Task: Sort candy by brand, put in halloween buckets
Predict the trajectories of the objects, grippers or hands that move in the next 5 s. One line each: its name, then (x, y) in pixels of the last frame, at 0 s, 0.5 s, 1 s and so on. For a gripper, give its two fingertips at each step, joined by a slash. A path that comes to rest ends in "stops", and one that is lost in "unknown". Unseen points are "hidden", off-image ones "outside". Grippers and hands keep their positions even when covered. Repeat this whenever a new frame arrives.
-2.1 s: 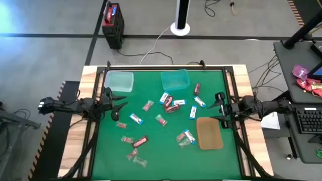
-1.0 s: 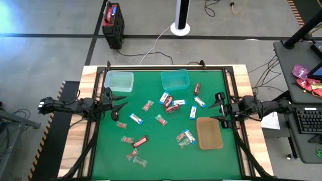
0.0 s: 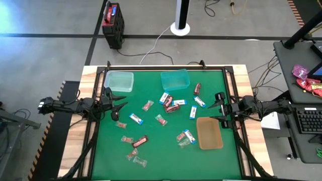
robot's left gripper: (126, 98)/(128, 102) (126, 98)/(128, 102) (126, 98)/(128, 102) (123, 92)/(122, 94) (130, 99)/(131, 100) (139, 107)/(139, 109) (144, 103)/(147, 107) (147, 102)/(149, 107) (148, 105)/(149, 107) (147, 102)/(147, 102) (119, 78)/(119, 78)
robot's right gripper: (208, 117)/(206, 110) (208, 117)/(206, 110) (208, 117)/(206, 110) (205, 109)/(204, 102) (199, 105)/(199, 100) (194, 102)/(196, 97) (192, 99)/(194, 94) (191, 100)/(193, 96) stops

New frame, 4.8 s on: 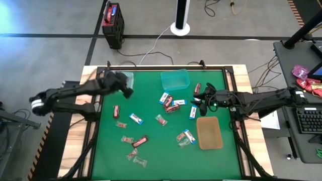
brown chocolate bar: (173, 108) (173, 108) (173, 108) (173, 108) (173, 108) (173, 108) hidden hidden hidden (208, 128) (207, 128)
robot's left gripper: (125, 81)/(126, 82) (116, 77)/(117, 77) (122, 80)/(125, 82) (133, 98)/(134, 102) (133, 105)/(134, 109) (135, 105)/(136, 110) (136, 104)/(137, 108) (137, 105)/(138, 109) (139, 110)/(140, 115) (140, 115)/(140, 119) (139, 118)/(138, 122)
robot's right gripper: (191, 101)/(193, 96) (189, 102)/(192, 98) (189, 102)/(191, 97) (186, 102)/(188, 99) (180, 112)/(181, 105) (174, 109)/(175, 103) (175, 108)/(175, 107) (181, 112)/(181, 112) (212, 125)/(212, 125) (212, 124)/(214, 121) (183, 123)/(185, 118)

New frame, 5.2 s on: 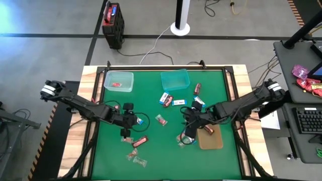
blue and white candy: (136, 119) (136, 119) (140, 118) (144, 116) (149, 116) (154, 116) (157, 113) (161, 106) hidden hidden (176, 80)
robot's left gripper: (137, 118)/(136, 122) (135, 117)/(134, 122) (136, 116)/(135, 121) (139, 117)/(139, 117) (150, 117)/(149, 118) (151, 117)/(151, 118) (151, 116)/(151, 118) (146, 101)/(147, 107) (144, 102)/(146, 108) (144, 104)/(145, 110) (143, 105)/(144, 111)
robot's right gripper: (182, 123)/(183, 117) (178, 121)/(179, 114) (178, 122)/(179, 114) (177, 122)/(179, 114) (163, 122)/(163, 114) (156, 119)/(156, 113) (157, 115)/(157, 115) (174, 86)/(174, 86) (180, 75)/(181, 75) (172, 86)/(175, 82) (164, 109)/(165, 104)

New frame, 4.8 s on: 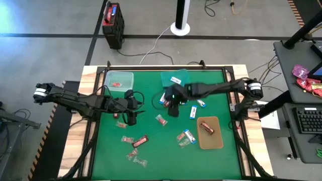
brown chocolate bar: (168, 102) hidden hidden hidden hidden hidden (203, 140) stops
robot's left gripper: (143, 104)/(144, 111) (143, 105)/(144, 111) (144, 104)/(145, 111) (144, 105)/(145, 111) (144, 107)/(145, 113) (146, 111)/(146, 117) (156, 117)/(154, 123) (161, 117)/(160, 123) (160, 117)/(160, 119) (157, 112)/(157, 112) (121, 79)/(121, 79)
robot's right gripper: (167, 105)/(168, 100) (164, 109)/(165, 104) (164, 106)/(165, 104) (165, 107)/(165, 107) (195, 129)/(195, 129) (206, 127)/(207, 126) (200, 124)/(203, 119) (195, 125)/(198, 119) (194, 124)/(197, 119) (193, 124)/(196, 118) (191, 123)/(194, 117)

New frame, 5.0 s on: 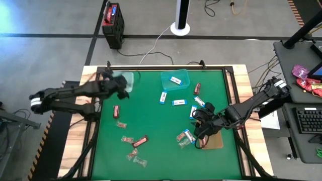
blue and white candy: (179, 103) (179, 103) (179, 103) (179, 103) (179, 103) (179, 103) (179, 103) (179, 103) (173, 114) (167, 124) (166, 126)
robot's left gripper: (121, 79)/(121, 79) (115, 76)/(116, 77) (129, 89)/(130, 91) (135, 115)/(135, 117) (134, 120)/(134, 122) (134, 120)/(134, 122) (134, 118)/(134, 121) (135, 119)/(135, 121) (136, 120)/(136, 122) (136, 120)/(136, 122) (139, 123)/(139, 125)
robot's right gripper: (191, 123)/(194, 117) (191, 122)/(193, 116) (188, 119)/(191, 114) (181, 116)/(184, 111) (178, 108)/(178, 102) (178, 104)/(178, 99) (179, 105)/(180, 99) (179, 106)/(179, 103) (175, 116)/(175, 115) (162, 119)/(162, 119) (164, 126)/(164, 126)

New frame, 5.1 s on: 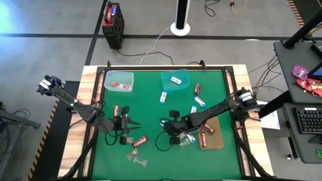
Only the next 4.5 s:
blue and white candy: (166, 126) (166, 126) (166, 126) (166, 126) (166, 126) (166, 126) (166, 126) (171, 115) (176, 81) hidden
robot's left gripper: (141, 125)/(141, 127) (156, 126)/(156, 126) (163, 121)/(163, 121) (161, 123)/(161, 123) (161, 123)/(161, 123) (161, 123)/(161, 123) (161, 123)/(161, 123) (157, 113)/(157, 113) (141, 111)/(141, 111) (135, 119)/(135, 119)
robot's right gripper: (166, 128)/(166, 128) (173, 125)/(173, 125) (173, 133)/(174, 129) (167, 133)/(169, 126) (166, 128)/(167, 120) (164, 126)/(164, 119) (163, 126)/(163, 126) (169, 117)/(169, 116) (173, 83)/(173, 82) (173, 82)/(175, 78)

